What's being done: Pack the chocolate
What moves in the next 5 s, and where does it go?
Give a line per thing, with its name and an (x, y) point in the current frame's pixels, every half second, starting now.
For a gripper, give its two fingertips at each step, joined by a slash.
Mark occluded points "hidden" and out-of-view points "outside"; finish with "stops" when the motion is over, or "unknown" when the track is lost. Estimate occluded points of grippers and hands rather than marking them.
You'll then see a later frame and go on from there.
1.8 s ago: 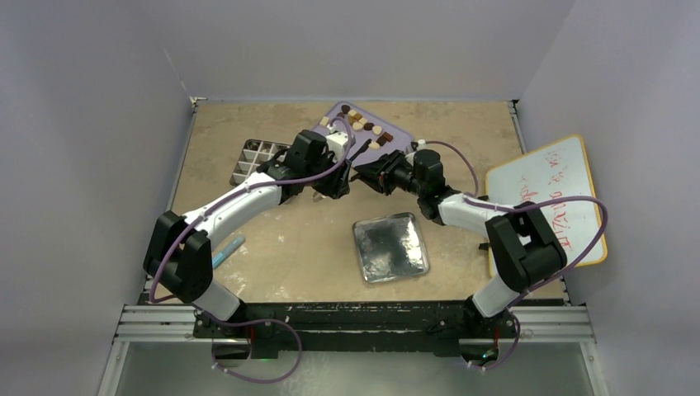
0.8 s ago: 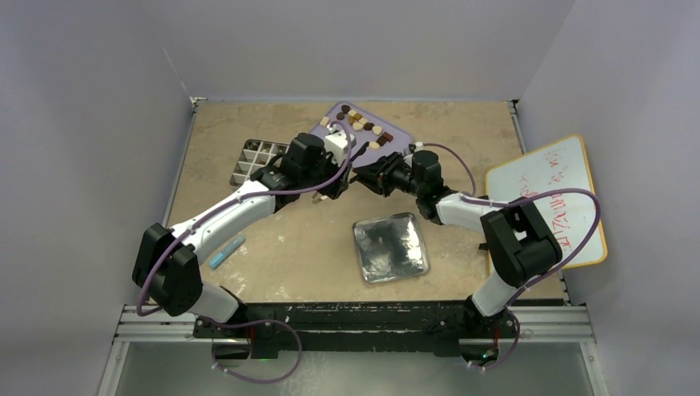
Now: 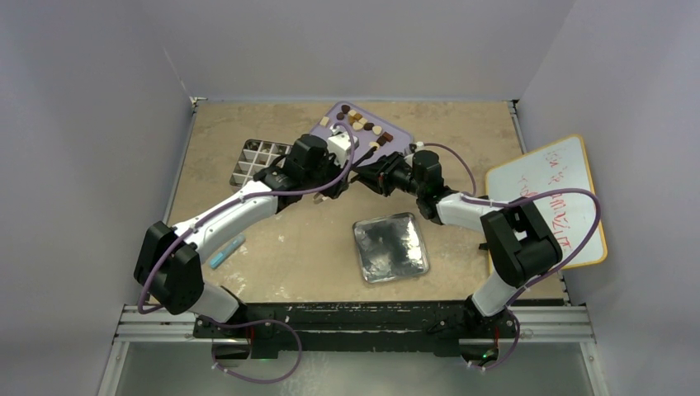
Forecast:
black-tipped tongs: (345, 174) (345, 175) (344, 177) (342, 178) (350, 163) (357, 153) (359, 156) (360, 159) (361, 158) (360, 157) (356, 153)
robot's left gripper: (339, 179)/(347, 185) (338, 181)/(348, 188) (339, 184)/(346, 189) (336, 185)/(343, 190) (340, 158)/(350, 163) (350, 157)/(359, 161) (353, 162)/(362, 165) (350, 162)/(360, 166) (352, 161)/(362, 165) (353, 161)/(361, 164) (349, 160)/(356, 163)
robot's right gripper: (354, 170)/(355, 176) (354, 171)/(355, 177) (354, 173)/(356, 181) (359, 176)/(365, 188) (397, 169)/(416, 182) (415, 181)/(439, 191) (416, 184)/(441, 194) (418, 184)/(443, 194) stops

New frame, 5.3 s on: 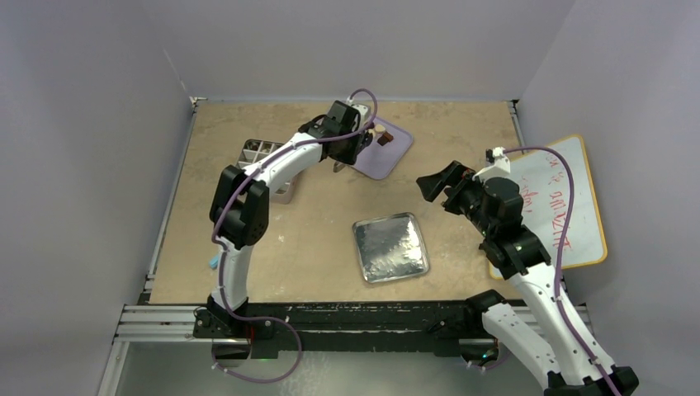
black-tipped tongs: (354, 151) (359, 150) (363, 152) (363, 152) (355, 152) (339, 150) (332, 150) (362, 156) stops
robot's left gripper: (348, 158)/(354, 160) (353, 156)/(361, 158) (358, 157)/(366, 160) (360, 156)/(367, 159) (354, 160)/(360, 163) (336, 156)/(342, 157) (328, 157)/(334, 158) (357, 163)/(365, 165) stops

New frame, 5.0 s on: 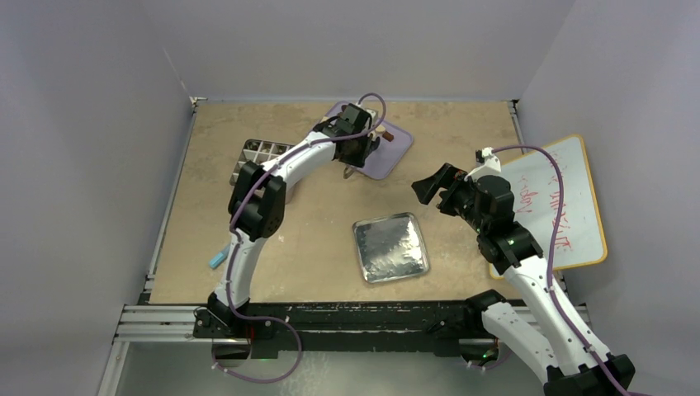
black-tipped tongs: (362, 156) (356, 152) (350, 150) (346, 146) (347, 150) (344, 150) (333, 144) (280, 146) (245, 162) stops
dark square chocolate: (375, 143) (370, 136) (363, 133) (359, 131) (360, 137) (356, 135) (346, 127) (301, 120) hidden hidden hidden
robot's left gripper: (355, 163)/(362, 165) (353, 161)/(359, 162) (344, 158)/(351, 159) (340, 153)/(348, 154) (341, 158)/(350, 160) (343, 160)/(346, 161) (331, 152)/(335, 153) (268, 155)/(273, 154) (248, 171)/(252, 169) (244, 174)/(250, 173) (243, 175)/(252, 172)

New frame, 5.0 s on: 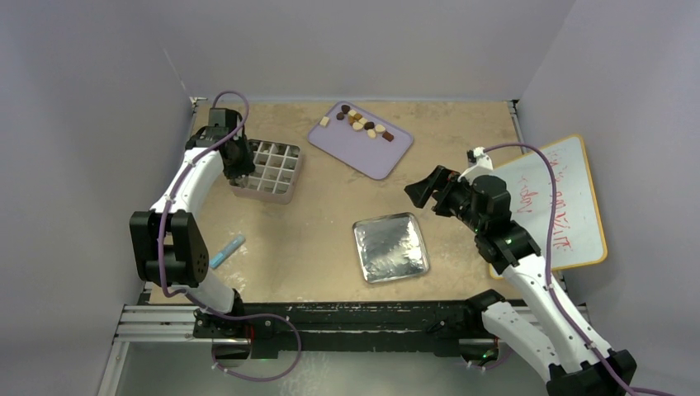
black-tipped tongs: (244, 164) (250, 150) (296, 127) (301, 129) (306, 131) (311, 133) (313, 135) (313, 134) (307, 130) (285, 147) (245, 162)
white rectangular chocolate: (325, 121) (325, 121) (325, 121) (325, 121) (325, 121) (325, 121) (325, 121) (324, 120) (318, 114) (300, 128) hidden
robot's left gripper: (243, 175)/(252, 172) (250, 157)/(259, 155) (293, 135)/(302, 135) (302, 134)/(311, 135) (306, 136)/(315, 136) (308, 137)/(317, 138) (311, 139)/(317, 140) (313, 140)/(318, 140) (307, 135)/(312, 135) (281, 156)/(286, 155) (244, 173)/(250, 171)

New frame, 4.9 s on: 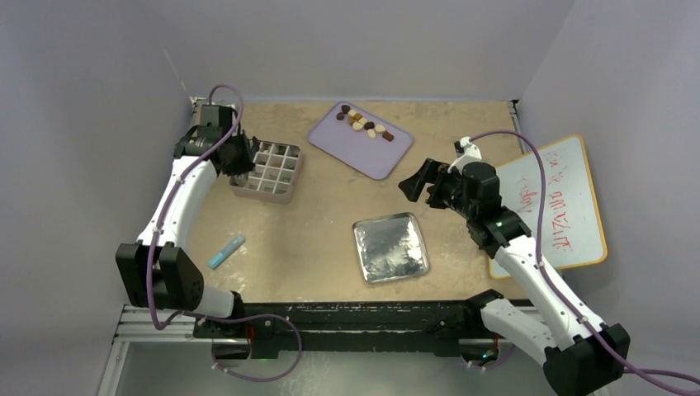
black-tipped tongs: (246, 161) (238, 172) (239, 174) (240, 174) (260, 153) (313, 135) (342, 136) (347, 135) (348, 135) (344, 135) (332, 131)
robot's left gripper: (247, 170)/(253, 168) (237, 181)/(243, 179) (237, 184)/(246, 181) (237, 184)/(246, 181) (250, 156)/(260, 154) (322, 142)/(331, 143) (337, 146)/(345, 147) (338, 143)/(348, 146) (341, 142)/(348, 144) (339, 144)/(345, 146) (329, 136)/(335, 137)

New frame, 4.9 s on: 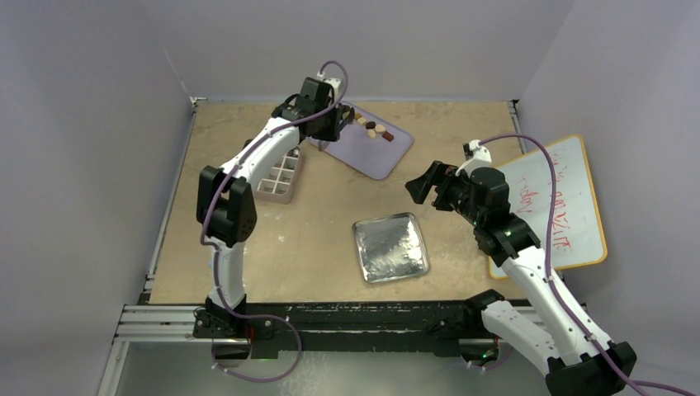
black-tipped tongs: (336, 129) (309, 143) (285, 157) (262, 170) (259, 172) (259, 165) (283, 151) (311, 136) (320, 133) (326, 130) (329, 129)
robot's left gripper: (332, 136)/(338, 137) (303, 150)/(311, 151) (259, 168)/(266, 166) (253, 181)/(260, 179) (254, 185)/(265, 184) (254, 178)/(265, 176) (282, 156)/(291, 156) (309, 142)/(317, 143) (317, 134)/(326, 135) (321, 136)/(330, 138) (325, 136)/(330, 137)

